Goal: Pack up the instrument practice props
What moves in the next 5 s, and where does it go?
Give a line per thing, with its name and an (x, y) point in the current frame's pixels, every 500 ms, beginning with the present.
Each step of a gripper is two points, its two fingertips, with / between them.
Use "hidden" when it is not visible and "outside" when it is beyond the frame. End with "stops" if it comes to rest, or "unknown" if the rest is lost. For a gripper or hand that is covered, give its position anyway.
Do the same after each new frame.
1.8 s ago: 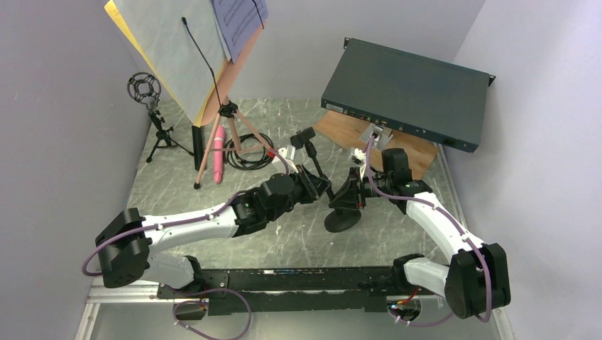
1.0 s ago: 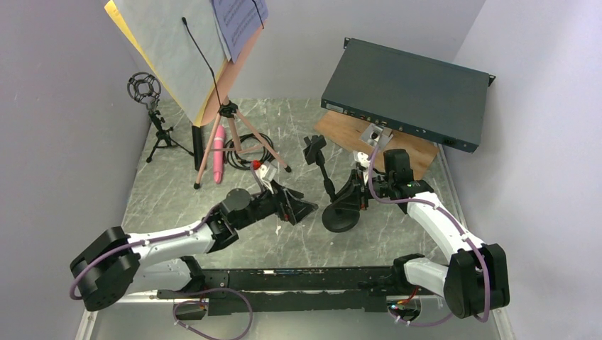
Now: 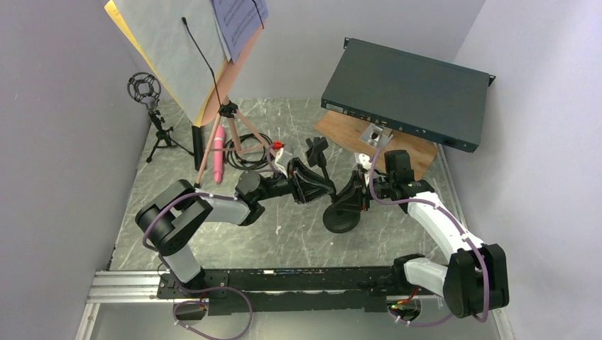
robot's left gripper: (332, 183)/(333, 189) (334, 183)/(335, 186) (330, 178)/(335, 178) (327, 177)/(333, 177) (316, 194)/(338, 211) (301, 188)/(315, 203) (319, 179)/(329, 195) (333, 182)/(334, 182) (330, 177)/(332, 178) (323, 180)/(334, 180) (303, 196)/(321, 207)
robot's right gripper: (331, 206)/(331, 202) (331, 204)/(331, 201) (331, 199)/(331, 196) (330, 197)/(330, 194) (332, 192)/(333, 189) (332, 199)/(333, 195) (332, 203)/(332, 199) (333, 202)/(333, 198) (333, 197)/(333, 193) stops

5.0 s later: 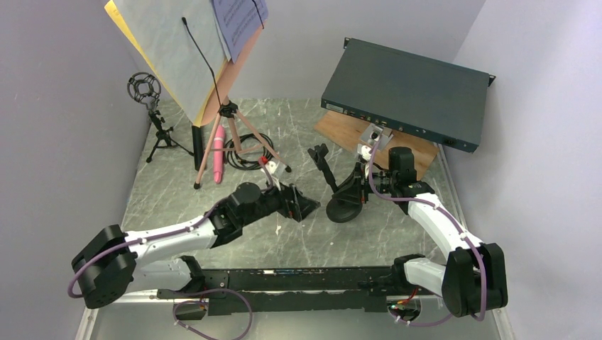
black round-base microphone stand: (335, 188) (335, 189) (335, 190) (334, 191) (312, 196) (257, 193) (200, 183) (168, 175) (165, 167) (163, 162) (162, 160)
robot's left gripper: (303, 194)/(320, 204) (321, 180)/(333, 191) (329, 175)/(336, 180) (333, 178)/(335, 180) (316, 184)/(319, 187) (255, 185)/(260, 189) (197, 167)/(203, 168) (155, 163)/(161, 161) (153, 156)/(159, 154) (153, 152)/(159, 150) (144, 153)/(169, 140)
robot's right gripper: (333, 195)/(333, 191) (332, 197)/(333, 193) (333, 197)/(333, 194) (333, 198)/(333, 194) (333, 206)/(334, 186) stops

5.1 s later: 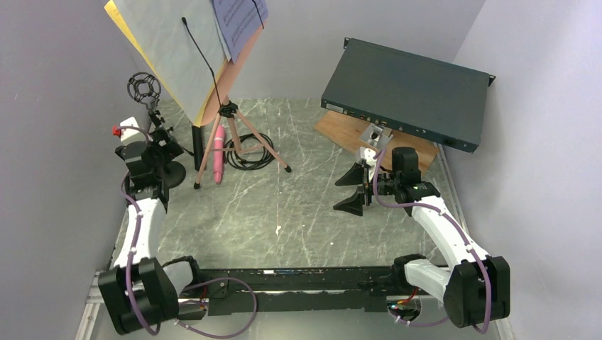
pink tripod music stand: (205, 80) (205, 80) (205, 80) (205, 80) (205, 80) (205, 80) (205, 80) (203, 84) (205, 92) (218, 100) (230, 102)
lavender sheet music page: (239, 19) (239, 19) (239, 19) (239, 19) (239, 19) (239, 19) (240, 19) (241, 22) (246, 26) (264, 30) (288, 34)
robot's left gripper: (147, 151)/(172, 138) (183, 163)/(203, 154) (205, 156)/(221, 154) (207, 118)/(227, 124) (211, 93)/(226, 101) (219, 85)/(228, 91) (230, 86)/(232, 87) (231, 93)/(233, 95) (235, 98)/(237, 101) (258, 109)/(260, 112) (262, 113)/(264, 117)

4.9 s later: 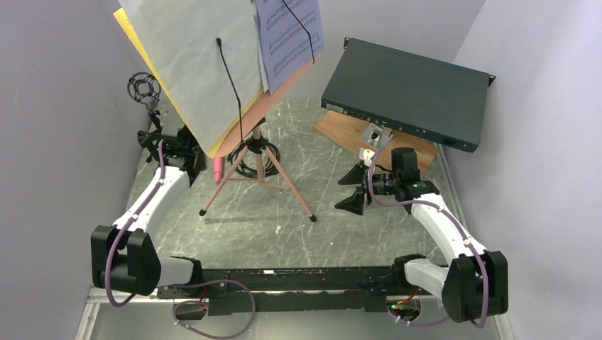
pink tripod music stand: (230, 102) (227, 97) (247, 105) (278, 104) (287, 99) stops
lavender sheet music page: (288, 35) (285, 32) (316, 41) (354, 46) (360, 43) stops
robot's left gripper: (262, 114)/(264, 117) (265, 109)/(267, 113) (287, 118)/(288, 122) (312, 123)/(312, 127) (316, 115)/(316, 124) (280, 101)/(288, 119) (236, 134)/(257, 148) (212, 153)/(238, 164) stops
robot's right gripper: (335, 205)/(338, 183) (335, 205)/(339, 182) (336, 206)/(339, 183) (337, 207)/(339, 184) (341, 205)/(344, 182) (344, 203)/(348, 179) (354, 200)/(360, 175) (372, 166)/(385, 137) (402, 84)/(421, 68) (408, 48)/(423, 39) (389, 55)/(403, 47)

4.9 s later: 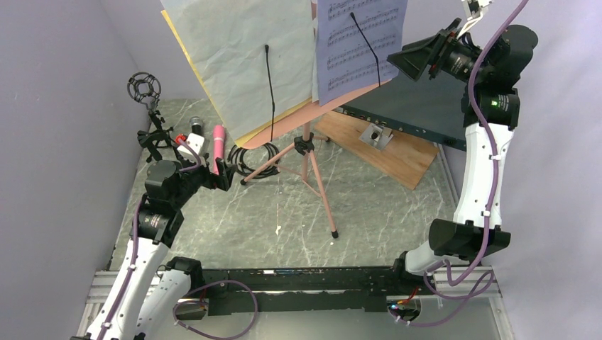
lavender sheet music page: (359, 44) (359, 44) (359, 44) (359, 44) (358, 44) (365, 37) (385, 26) (422, 22) (439, 46) (433, 95) (416, 107)
robot's left gripper: (209, 154)/(236, 164) (209, 154)/(236, 164) (209, 154)/(236, 164) (209, 154)/(236, 165) (209, 155)/(236, 165) (209, 155)/(236, 165) (209, 156)/(236, 166) (211, 156)/(237, 167) (223, 157)/(246, 172) (247, 163)/(262, 185) (268, 170)/(277, 193)
robot's right gripper: (389, 55)/(403, 46) (388, 59)/(402, 49) (388, 63)/(399, 54) (390, 63)/(394, 60) (386, 56)/(390, 53) (401, 43)/(401, 42) (455, 18)/(456, 18) (505, 19)/(505, 19) (521, 51)/(521, 51) (475, 112)/(476, 112) (436, 157)/(437, 156)

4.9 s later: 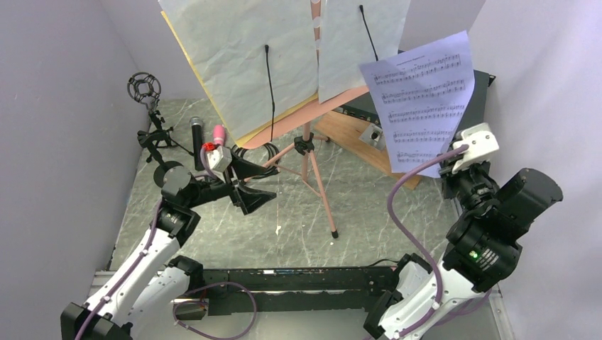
lavender sheet music page: (420, 104) (391, 135) (362, 165) (343, 188) (344, 191) (342, 190) (329, 190) (300, 180) (261, 176) (236, 136) (224, 110)
robot's left gripper: (267, 170)/(276, 193) (292, 176)/(299, 190) (310, 188)/(320, 197) (281, 183)/(296, 204) (289, 184)/(302, 207) (289, 184)/(302, 207) (300, 197)/(300, 197) (264, 185)/(264, 185) (223, 172)/(223, 172) (197, 128)/(197, 128) (211, 113)/(211, 113)
robot's right gripper: (440, 154)/(441, 153) (409, 177)/(410, 177) (395, 183)/(396, 182) (391, 183)/(392, 182) (389, 179)/(390, 179) (387, 176)/(387, 175) (382, 176)/(382, 175) (376, 182)/(385, 169) (376, 182)/(390, 169) stops

